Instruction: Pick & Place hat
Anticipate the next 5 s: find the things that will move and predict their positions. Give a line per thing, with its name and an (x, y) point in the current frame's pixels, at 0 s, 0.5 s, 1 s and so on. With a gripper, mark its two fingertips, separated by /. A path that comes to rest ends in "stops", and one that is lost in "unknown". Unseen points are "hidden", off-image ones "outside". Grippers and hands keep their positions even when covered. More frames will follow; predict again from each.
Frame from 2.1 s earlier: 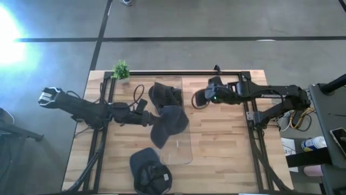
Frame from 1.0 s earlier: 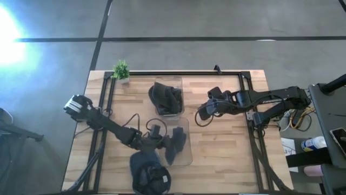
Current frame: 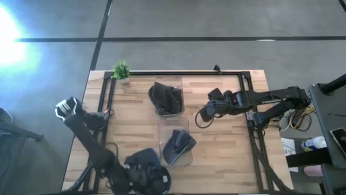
blue baseball cap with white tag: (150, 172) (150, 172) (154, 161) (157, 149) (161, 138) (175, 148) (176, 147) (174, 143) (175, 142) (177, 141) (179, 141)
robot's left gripper: (139, 182)/(136, 190) (140, 192)/outside (139, 189)/(138, 192) (139, 188)/(139, 188) (150, 140)/(150, 140) (175, 134)/(175, 134) (178, 130)/(178, 130) (181, 136)/(181, 136) (181, 128)/(181, 128) (183, 140)/(183, 140) (179, 153)/(179, 153)
robot's right gripper: (205, 106)/(211, 102) (206, 109)/(212, 105) (206, 109)/(212, 105) (206, 109)/(212, 105) (207, 106)/(213, 101) (211, 102)/(217, 98) (211, 103)/(217, 98) (212, 102)/(218, 98) (212, 102)/(218, 98) (213, 105)/(219, 100) (213, 107)/(219, 103)

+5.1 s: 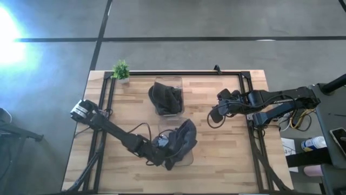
robot's left gripper: (178, 153)/(178, 153) (170, 149)/(173, 153) (157, 141)/(159, 146) (160, 134)/(157, 139) (137, 117)/(133, 121) (129, 113)/(126, 117) (129, 113)/(126, 117) (134, 118)/(132, 121) stops
robot's right gripper: (213, 107)/(219, 103) (212, 108)/(218, 104) (211, 116)/(215, 110) (221, 115)/(224, 108) (218, 112)/(219, 106) (219, 117)/(218, 111) (215, 114)/(213, 109) (212, 119)/(212, 114) (217, 118)/(216, 113) (220, 113)/(219, 109) (220, 114)/(218, 110)

